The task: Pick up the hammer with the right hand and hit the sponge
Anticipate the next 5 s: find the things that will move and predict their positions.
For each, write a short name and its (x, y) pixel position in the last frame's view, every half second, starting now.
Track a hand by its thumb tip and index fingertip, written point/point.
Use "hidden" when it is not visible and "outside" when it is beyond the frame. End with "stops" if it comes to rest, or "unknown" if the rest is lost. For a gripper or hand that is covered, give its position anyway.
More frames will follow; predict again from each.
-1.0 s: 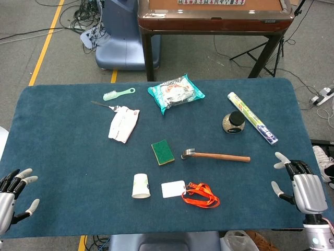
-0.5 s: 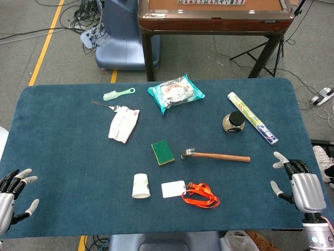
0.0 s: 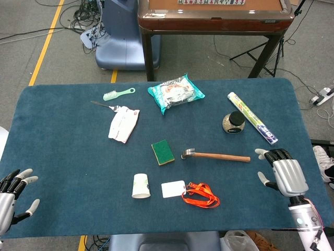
right robot hand: (259, 173)/(259, 157) (231, 163)/(230, 149) (214, 160)/(212, 147) (207, 160)/(205, 149) (204, 160)/(201, 151) (204, 158)/(200, 152) (204, 157)/(200, 152) (203, 157)/(200, 152) (203, 156)/(200, 151) (203, 155)/(200, 150) (201, 154)/(197, 149)

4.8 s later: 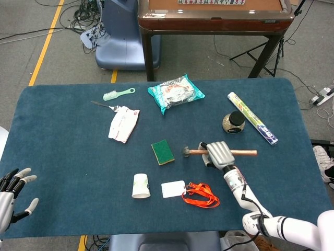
wooden-handled hammer: (219, 152) (213, 150) (204, 149) (197, 149) (197, 145) (199, 141) (200, 143) (203, 145) (220, 142) (222, 149) (217, 158)
right robot hand: (203, 154)/(200, 150) (198, 152)/(194, 147) (189, 150)/(185, 145) (183, 150)/(179, 145) (183, 146)/(178, 141) (185, 142)/(180, 136) (185, 145)/(180, 139) (189, 146)/(184, 140) (205, 142)/(200, 136) (207, 149)/(204, 142) (214, 152)/(214, 132)

